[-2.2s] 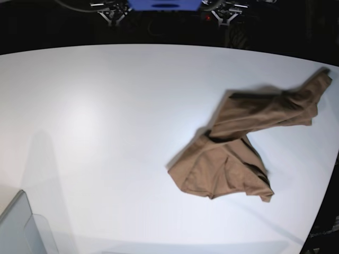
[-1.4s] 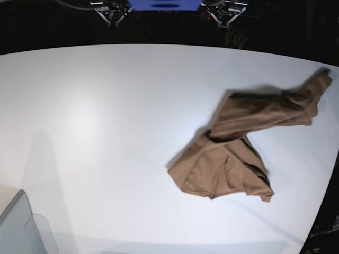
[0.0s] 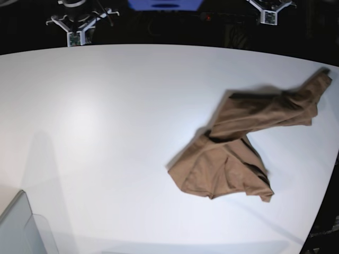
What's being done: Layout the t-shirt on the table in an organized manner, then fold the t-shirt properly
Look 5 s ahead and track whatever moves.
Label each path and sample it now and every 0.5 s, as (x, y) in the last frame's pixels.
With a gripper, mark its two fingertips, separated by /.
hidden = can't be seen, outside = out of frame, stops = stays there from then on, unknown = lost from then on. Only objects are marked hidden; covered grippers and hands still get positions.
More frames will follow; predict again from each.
brown t-shirt: (244, 142) (244, 142) (244, 142) (244, 142) (244, 142) (244, 141) (245, 140) (246, 139) (247, 139) (246, 139) (217, 145)
robot's left gripper: (255, 22)/(255, 22) (299, 47)/(298, 47) outside (338, 61)/(332, 73) (336, 78)/(330, 90) (326, 77)/(319, 86) (328, 85)/(327, 85) (330, 82)/(329, 82) (326, 81)/(325, 81) (326, 81)/(325, 82) outside
robot's right gripper: (89, 39)/(89, 39) (97, 73)/(97, 73) (146, 100)/(125, 102) (178, 123)/(148, 129) (178, 117)/(150, 123) (177, 117)/(149, 123) (180, 129)/(153, 136) (186, 168)/(164, 176) (182, 162)/(161, 169) (177, 161)/(176, 162) (129, 195)/(127, 195)

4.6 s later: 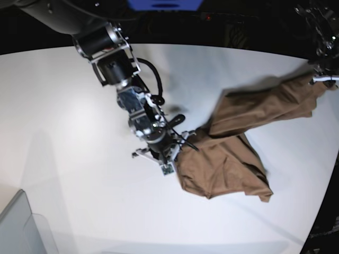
brown t-shirt: (246, 139) (209, 147) (182, 146) (184, 144) (195, 162) (189, 177) (191, 169) (193, 160) (186, 164) (178, 164) (176, 162)
robot's left gripper: (328, 85)/(328, 86) outside (314, 96)/(313, 97) (325, 114)/(324, 115) outside outside outside (331, 194)/(330, 195) (298, 209)/(298, 210) (298, 207)/(287, 221) (306, 135)/(292, 147)
robot's right gripper: (174, 159)/(173, 159) (108, 195)/(106, 195) (88, 134)/(87, 134) (59, 137)/(58, 136) (42, 199)/(40, 198) (19, 189)/(18, 189) outside (45, 236)/(43, 235) (81, 229)/(80, 229) (89, 234)/(72, 226) (76, 155)/(58, 149)

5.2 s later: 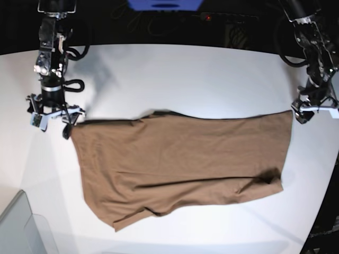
brown t-shirt: (176, 162) (176, 162) (176, 162) (176, 161) (178, 156) (190, 147) (194, 145) stops
robot's left gripper: (312, 110)/(300, 123) (291, 117)/(278, 128) (282, 120)/(281, 120) (281, 120)/(281, 120) (305, 144)/(304, 144) (311, 135)/(310, 135) (309, 131)/(309, 131) (309, 130)/(309, 130) (309, 130)/(309, 130) (307, 129)/(307, 129) (306, 128)/(305, 129)
robot's right gripper: (68, 138)/(48, 132) (69, 123)/(50, 117) (77, 130)/(58, 125) (87, 129)/(77, 127) (75, 137)/(73, 137) (78, 151)/(76, 151) (100, 165)/(81, 169) (123, 123)/(105, 126) (129, 121)/(113, 123) (127, 131)/(114, 133) (121, 136)/(120, 136)

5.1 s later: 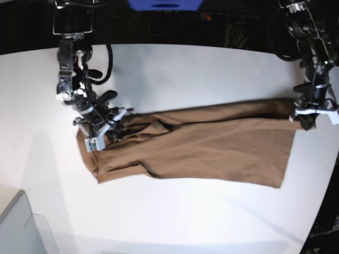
brown t-shirt: (194, 145) (196, 148) (183, 173) (162, 236) (161, 236) (163, 171) (173, 149) (173, 146) (174, 138) (174, 135) (174, 135)
robot's left gripper: (306, 128)/(305, 129) (311, 143)/(311, 144) (297, 222)/(297, 223) outside (261, 250)/(260, 251) (276, 137)/(275, 137) (287, 106)/(287, 106) (286, 97)/(285, 98) (283, 81)/(283, 81) (279, 76)/(278, 76) (288, 67)/(278, 70)
robot's right gripper: (121, 135)/(119, 135) (105, 150)/(104, 150) (92, 229)/(91, 229) outside (57, 242)/(56, 242) (87, 118)/(86, 118) (105, 86)/(103, 86) (104, 71)/(102, 71) (101, 62)/(100, 62) (102, 56)/(100, 56) (108, 46)/(92, 47)

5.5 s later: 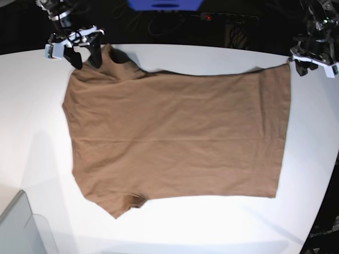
brown t-shirt: (174, 134) (174, 134) (174, 134) (174, 134) (174, 134) (174, 134) (174, 134) (173, 134) (174, 137) (174, 145) (175, 150)
robot's left gripper: (309, 70)/(299, 75) (304, 76)/(294, 81) (298, 73)/(288, 78) (290, 76)/(281, 81) (288, 74)/(281, 77) (284, 77)/(284, 78) (284, 77)/(284, 78) (276, 76)/(276, 76) (292, 91)/(292, 92) (296, 117)/(296, 117) (298, 129)/(297, 129)
robot's right gripper: (98, 65)/(82, 66) (80, 73)/(65, 71) (80, 72)/(65, 70) (80, 72)/(65, 70) (90, 73)/(75, 72) (93, 67)/(78, 66) (91, 65)/(82, 64) (82, 73)/(81, 73) (79, 96)/(78, 96) (82, 117)/(81, 117) (81, 136)/(80, 136)

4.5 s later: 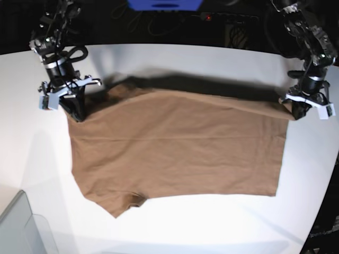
brown t-shirt: (174, 145) (175, 150) (175, 155) (175, 156) (174, 157) (174, 157) (174, 157) (174, 156) (173, 155) stops
robot's left gripper: (296, 117)/(296, 117) (298, 129)/(297, 129) (296, 141)/(295, 141) (285, 150)/(285, 150) (290, 147)/(282, 150) (302, 128)/(290, 133) (293, 125)/(286, 129) (280, 123)/(279, 123) (281, 114)/(281, 114) stops
robot's right gripper: (82, 117)/(81, 117) (81, 136)/(80, 136) (83, 149)/(82, 149) (83, 154)/(82, 154) (82, 154)/(80, 154) (81, 141)/(67, 140) (77, 127)/(64, 124) (79, 121)/(69, 119) (71, 107)/(71, 107) (72, 113)/(61, 112) (76, 130)/(61, 127)

